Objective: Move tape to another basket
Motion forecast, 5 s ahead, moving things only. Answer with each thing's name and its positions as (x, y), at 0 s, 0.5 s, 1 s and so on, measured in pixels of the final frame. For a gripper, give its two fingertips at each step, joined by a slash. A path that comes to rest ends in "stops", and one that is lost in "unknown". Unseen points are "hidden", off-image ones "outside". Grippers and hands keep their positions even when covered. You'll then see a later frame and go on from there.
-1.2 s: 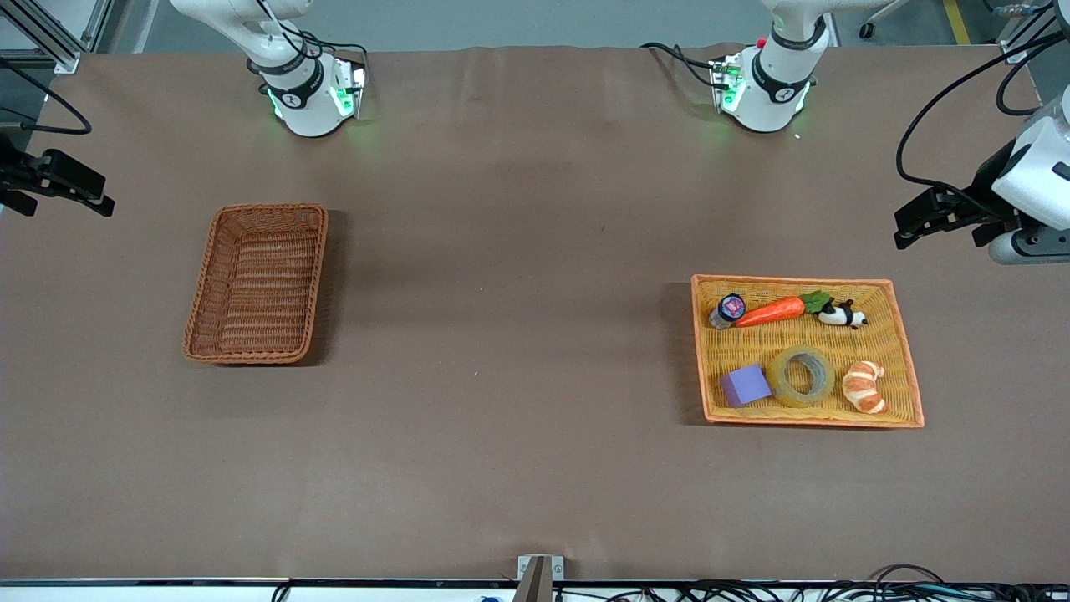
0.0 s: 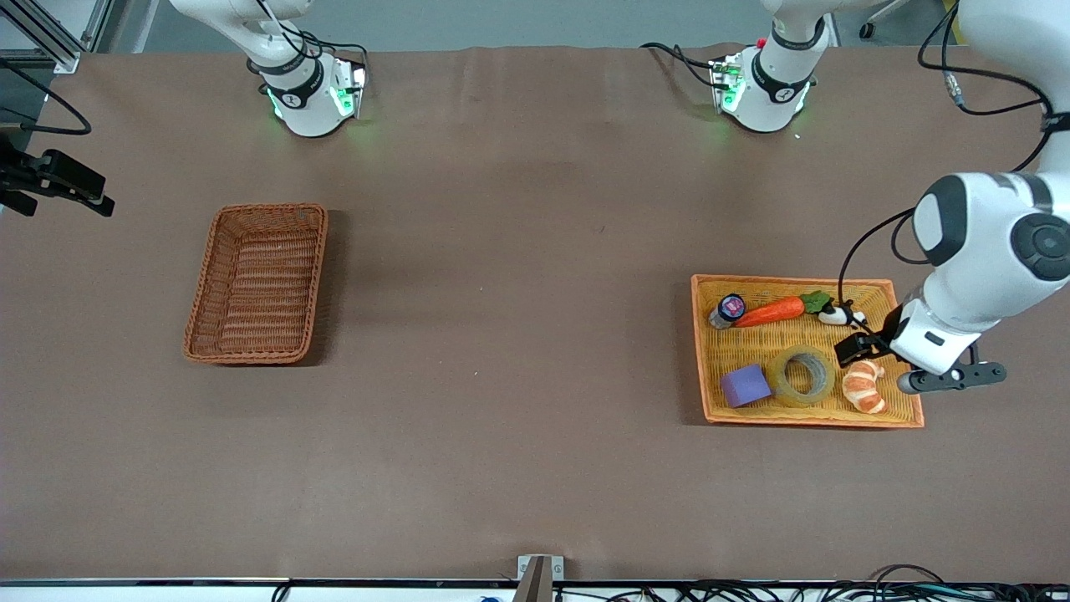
yellowish tape roll: (801, 376) (801, 376) (804, 377) (804, 372) (675, 334) (535, 313) (496, 310) stops
robot's left gripper: (843, 363)/(895, 356) (819, 371)/(862, 363) (812, 373)/(834, 369) (840, 377)/(851, 375) (692, 330)/(704, 329) (545, 304)/(556, 302) (503, 305)/(522, 301) (570, 335)/(622, 317) (761, 330)/(826, 312) (904, 260)/(979, 257) (903, 214)/(978, 213)
robot's right gripper: (37, 209)/(108, 209) (37, 209)/(108, 209) (37, 209)/(108, 209) (37, 209)/(108, 209) (36, 209)/(107, 209) (36, 209)/(107, 209) (36, 209)/(107, 209) (76, 214)/(143, 210) (311, 272)/(368, 273) (431, 305)/(479, 307) (448, 309)/(492, 305)

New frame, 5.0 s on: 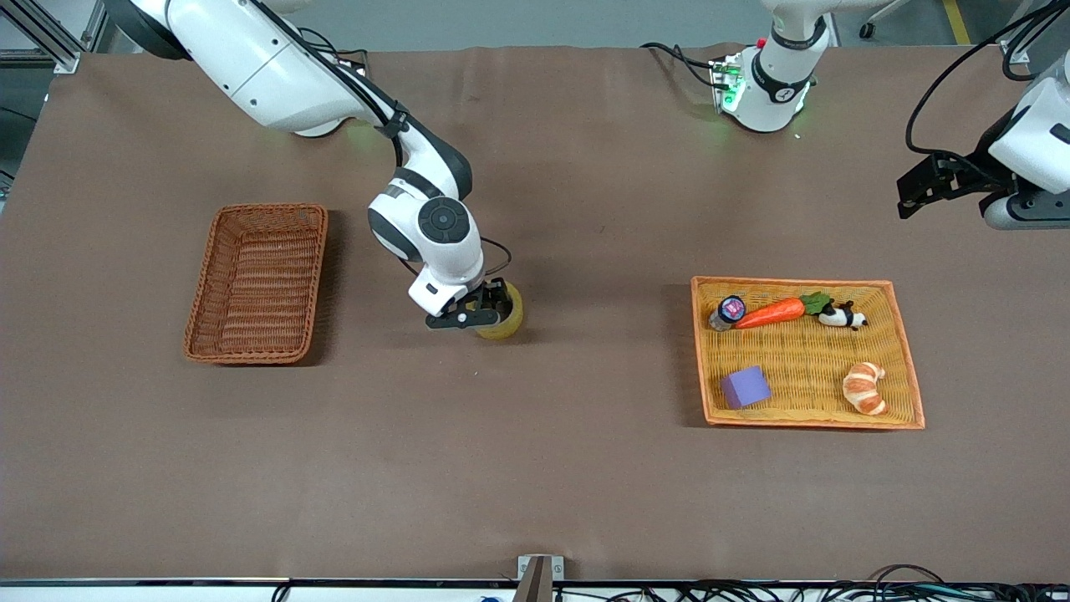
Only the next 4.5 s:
yellowish tape roll: (495, 308) (493, 310) (492, 312) (458, 302) (291, 281) (261, 279) (265, 281) stops
robot's right gripper: (448, 309)/(491, 306) (451, 316)/(492, 313) (465, 319)/(476, 319) (433, 306)/(443, 307) (253, 292)/(266, 291) (192, 281)/(204, 279) (233, 290)/(244, 288) (223, 296)/(253, 291) (151, 289)/(205, 288) (63, 243)/(131, 250)

